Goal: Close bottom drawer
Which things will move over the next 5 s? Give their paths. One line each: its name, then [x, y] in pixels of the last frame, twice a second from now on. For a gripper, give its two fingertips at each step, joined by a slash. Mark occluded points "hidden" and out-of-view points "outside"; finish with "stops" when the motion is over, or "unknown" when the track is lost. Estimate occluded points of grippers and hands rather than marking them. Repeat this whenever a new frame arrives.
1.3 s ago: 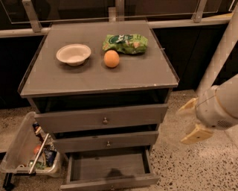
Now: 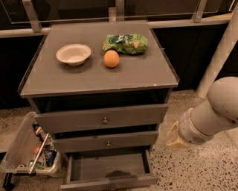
robot gripper with yellow fingers: [166, 137]/[166, 144] [162, 149]/[162, 154] [157, 160]/[158, 163] [160, 161]/[160, 164] [160, 162]/[160, 165] [158, 164]/[158, 167] [151, 169]/[151, 172] [146, 173]/[147, 176] [145, 174]/[145, 176] [143, 173]/[144, 176] [142, 172]/[142, 175]

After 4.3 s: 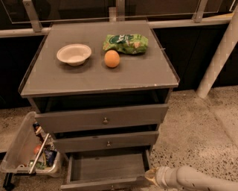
grey wooden drawer with knob: [110, 170] [110, 170] [110, 170] [110, 170] [110, 170] [110, 170] [110, 170] [110, 170] [110, 170] [110, 167] [109, 160]
robot gripper with yellow fingers: [144, 174]/[145, 176] [142, 172]/[142, 175] [140, 173]/[140, 176] [138, 176]/[138, 178] [138, 181]/[139, 184] [137, 186]/[138, 189] [135, 187]/[136, 190] [135, 187]/[136, 190] [135, 187]/[136, 190] [136, 180]/[139, 190] [136, 173]/[140, 190]

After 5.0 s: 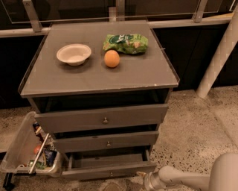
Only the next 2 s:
grey wooden drawer with knob: [109, 160] [109, 159] [109, 157] [109, 155] [109, 154]
robot gripper with yellow fingers: [136, 173]/[140, 190] [131, 170]/[132, 176] [129, 167]/[129, 170] stops

